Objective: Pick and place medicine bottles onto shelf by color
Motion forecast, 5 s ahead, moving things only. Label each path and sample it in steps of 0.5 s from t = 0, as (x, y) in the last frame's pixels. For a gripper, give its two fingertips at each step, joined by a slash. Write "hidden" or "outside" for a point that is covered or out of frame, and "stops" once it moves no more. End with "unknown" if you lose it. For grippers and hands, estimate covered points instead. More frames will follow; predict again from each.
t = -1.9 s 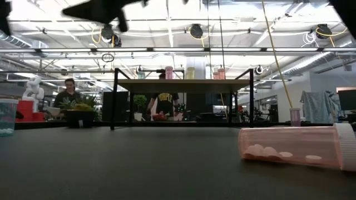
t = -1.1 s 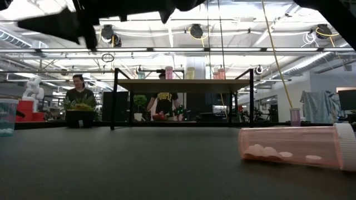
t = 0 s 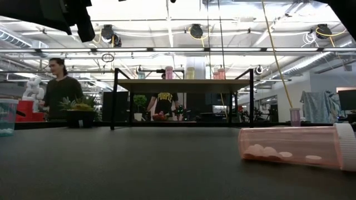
blue pill bottle: hidden hidden hidden (1, 43) (14, 37) (30, 26) (41, 24) (70, 24) (103, 24) (137, 24) (137, 43)
left gripper: outside outside outside (0, 56)/(6, 52) (12, 54)/(31, 39) (27, 40)/(44, 30) (33, 39)/(52, 29) (45, 37)/(55, 21) (60, 33)/(57, 10) (75, 29)/(58, 0) (86, 36)/(85, 13)
right gripper: (0, 4)/(0, 13) (0, 2)/(0, 11) (0, 0)/(0, 1) (2, 8)/(6, 17) (65, 25)/(68, 30) (57, 22)/(60, 27) (46, 19)/(51, 25) (70, 15)/(75, 22) (102, 12)/(107, 19) (134, 9)/(139, 17) (133, 31)/(139, 36)

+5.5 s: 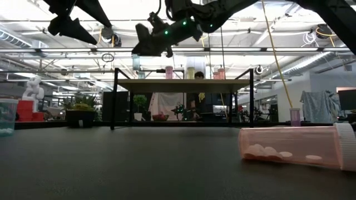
blue pill bottle: (136, 62) (140, 72) stops
left gripper: (97, 44)/(111, 27) (98, 46)/(112, 28) (98, 46)/(112, 28) (98, 46)/(112, 28) (99, 45)/(113, 27) (85, 40)/(93, 24) (66, 34)/(68, 20) (41, 36)/(39, 21) outside outside outside
right gripper: (132, 52)/(138, 55) (135, 66)/(141, 68) (135, 66)/(142, 68) (133, 66)/(142, 69) (134, 55)/(142, 59) outside outside outside outside outside outside

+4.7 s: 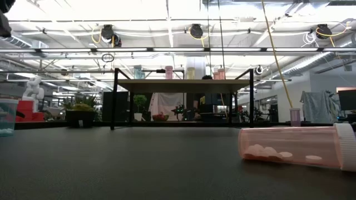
teal pill bottle: (6, 117) (6, 117) (6, 117) (7, 101) (63, 46) (130, 12) (140, 9) (141, 10) (141, 12) (140, 26) (134, 57)
left gripper: outside outside (9, 129)/(4, 123) (9, 113)/(5, 108) (63, 60)/(61, 52) (128, 25)/(135, 20) (137, 22)/(144, 14) (132, 24)/(142, 14) (117, 34)/(128, 20) (103, 41)/(114, 28) (92, 46)/(102, 40)
right gripper: outside outside outside outside (134, 1)/(137, 4) (136, 0)/(140, 1) (136, 1)/(142, 6) (137, 0)/(143, 4) (137, 1)/(143, 6) (135, 14)/(141, 20) (127, 46)/(134, 50)

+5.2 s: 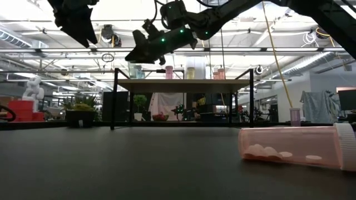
left gripper: (87, 48)/(97, 44) (85, 45)/(95, 41) (84, 43)/(93, 38) (84, 43)/(93, 38) (90, 43)/(99, 38) (104, 44)/(113, 37) (118, 44)/(127, 36) (117, 47)/(127, 38) (117, 49)/(126, 40) stops
right gripper: (125, 58)/(131, 62) (127, 58)/(134, 63) (128, 59)/(135, 64) (127, 58)/(136, 63) (151, 59)/(160, 63) (208, 64)/(217, 68) (266, 70)/(274, 72) (278, 91)/(290, 92) (283, 103)/(297, 103) (284, 109)/(298, 108) (289, 113)/(299, 112)

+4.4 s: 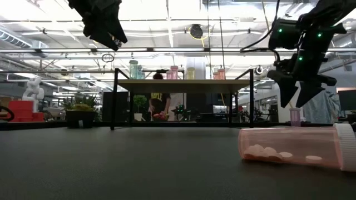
purple pill bottle: (295, 118) (295, 118) (273, 102) (237, 75) (212, 66) (194, 67) (177, 69) (170, 70) stops
right gripper: (283, 108)/(298, 108) (288, 112)/(299, 111) (269, 96)/(277, 97) (233, 67)/(240, 70) (209, 57)/(215, 60) (191, 59)/(198, 62) (174, 61)/(181, 64) (166, 57)/(173, 61) (165, 52)/(172, 56) (167, 56)/(173, 59) (170, 60)/(173, 63)

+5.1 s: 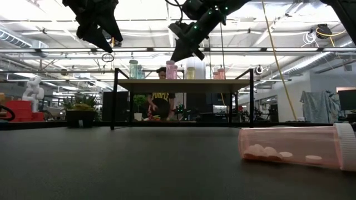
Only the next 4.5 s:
left gripper: (112, 53)/(122, 41) (112, 53)/(122, 41) (112, 53)/(122, 41) (112, 53)/(122, 41) (113, 52)/(122, 39) (117, 48)/(124, 33) (120, 53)/(135, 26) (158, 50)/(169, 30) (195, 47)/(202, 34) (233, 44)/(236, 38)
right gripper: (170, 61)/(174, 63) (173, 63)/(176, 65) (174, 63)/(177, 65) (172, 62)/(175, 64) (171, 54)/(173, 56) outside outside outside outside outside

